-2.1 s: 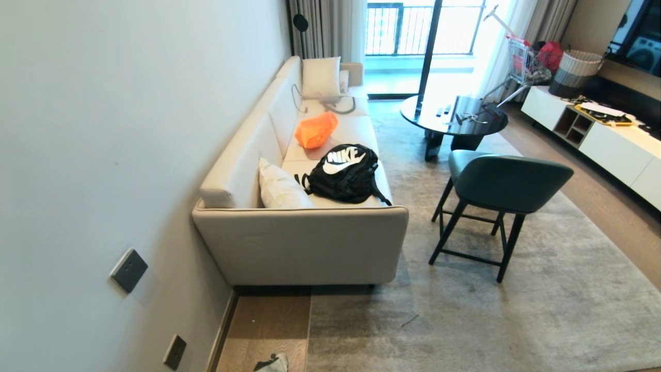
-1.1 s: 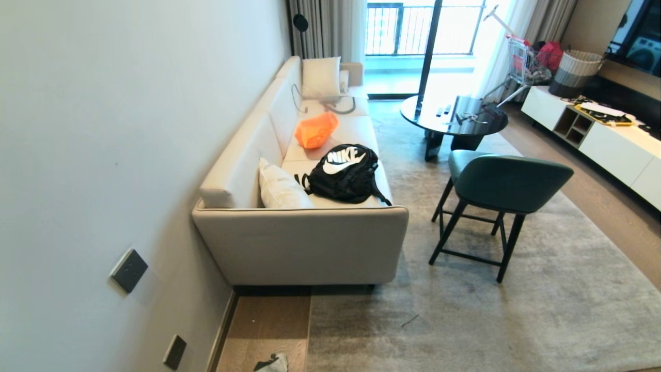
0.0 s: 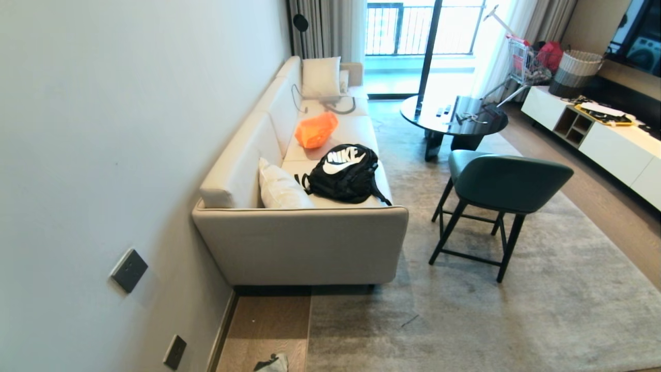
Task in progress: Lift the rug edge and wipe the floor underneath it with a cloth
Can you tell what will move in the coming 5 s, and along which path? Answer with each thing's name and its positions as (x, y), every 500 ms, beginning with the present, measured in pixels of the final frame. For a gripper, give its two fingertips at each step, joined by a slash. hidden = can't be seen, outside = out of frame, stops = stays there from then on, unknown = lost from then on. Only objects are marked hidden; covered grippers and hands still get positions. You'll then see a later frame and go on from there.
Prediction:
grey cloth with dark trim: (273, 368) (273, 368) (273, 368) (273, 368) (272, 367) (270, 365) (268, 363) (265, 358) (262, 353) (258, 347) (255, 343)

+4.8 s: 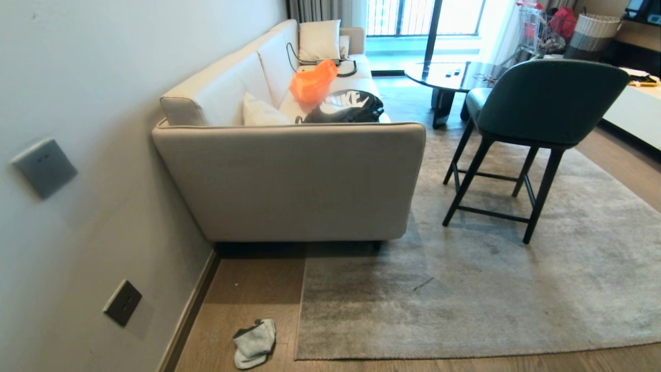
grey cloth with dark trim: (255, 343) (255, 343) (254, 342) (254, 341) (254, 341) (254, 341) (254, 341) (254, 334) (253, 319) (251, 304) (249, 289)

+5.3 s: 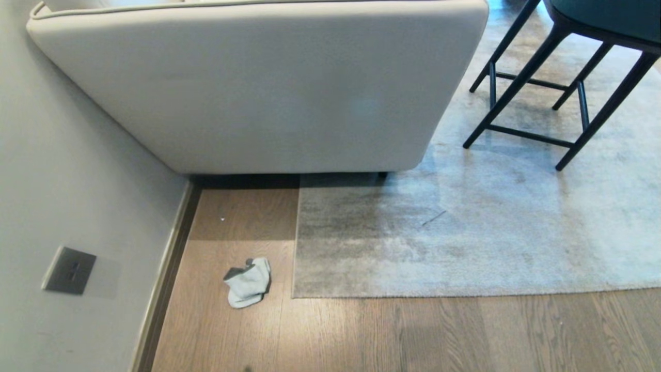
grey cloth with dark trim: (248, 282) (244, 269) (240, 256) (234, 244) (227, 231) (218, 220) (209, 209) (197, 198) (190, 193) stops

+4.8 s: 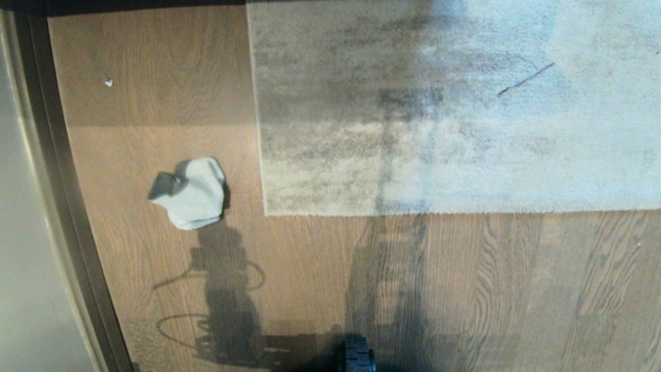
robot's left gripper: outside outside outside outside (35, 358)/(37, 358) (76, 263)/(78, 263) (71, 213)/(103, 216) (68, 209)/(122, 210) (103, 194)/(157, 194) (127, 190)/(178, 191) (139, 184)/(188, 186)

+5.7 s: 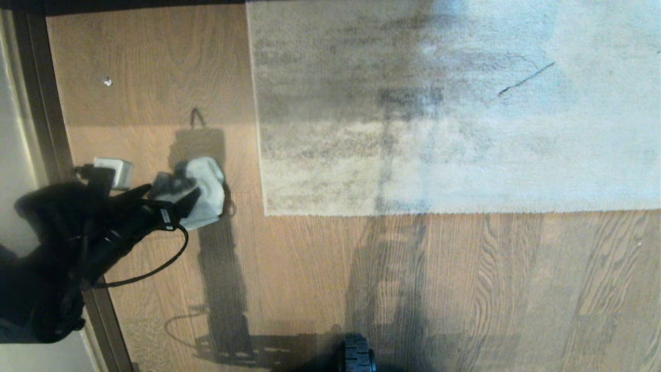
grey cloth with dark trim: (190, 193) (192, 193) (192, 193) (190, 193) (187, 192) (179, 190) (169, 190) (160, 199) (152, 212) (146, 232) (135, 274)
robot's left gripper: (155, 188)/(202, 190) (160, 193)/(205, 195) (165, 196)/(205, 198) (185, 195)/(187, 196) (180, 194)/(181, 194) (166, 196)/(167, 196) (150, 193)/(151, 194) (140, 210)/(142, 210) (128, 227)/(130, 228) (123, 245)/(125, 245) (110, 291)/(112, 291)

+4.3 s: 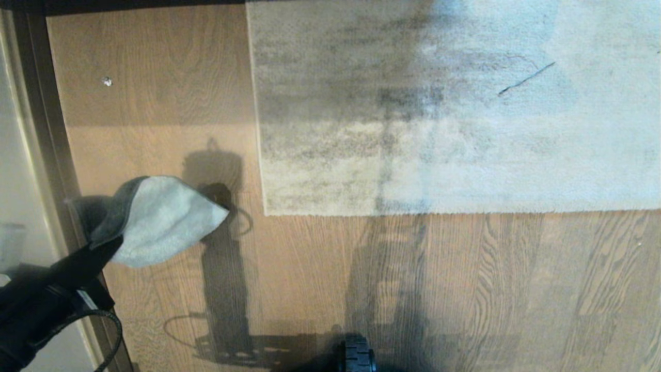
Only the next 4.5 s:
grey cloth with dark trim: (148, 220) (140, 258) (125, 302) (114, 330) (105, 345) (97, 348) stops
robot's left gripper: (125, 235)/(127, 235) (116, 274)/(118, 274) (93, 317)/(96, 318) (77, 355)/(79, 355) outside outside outside stops

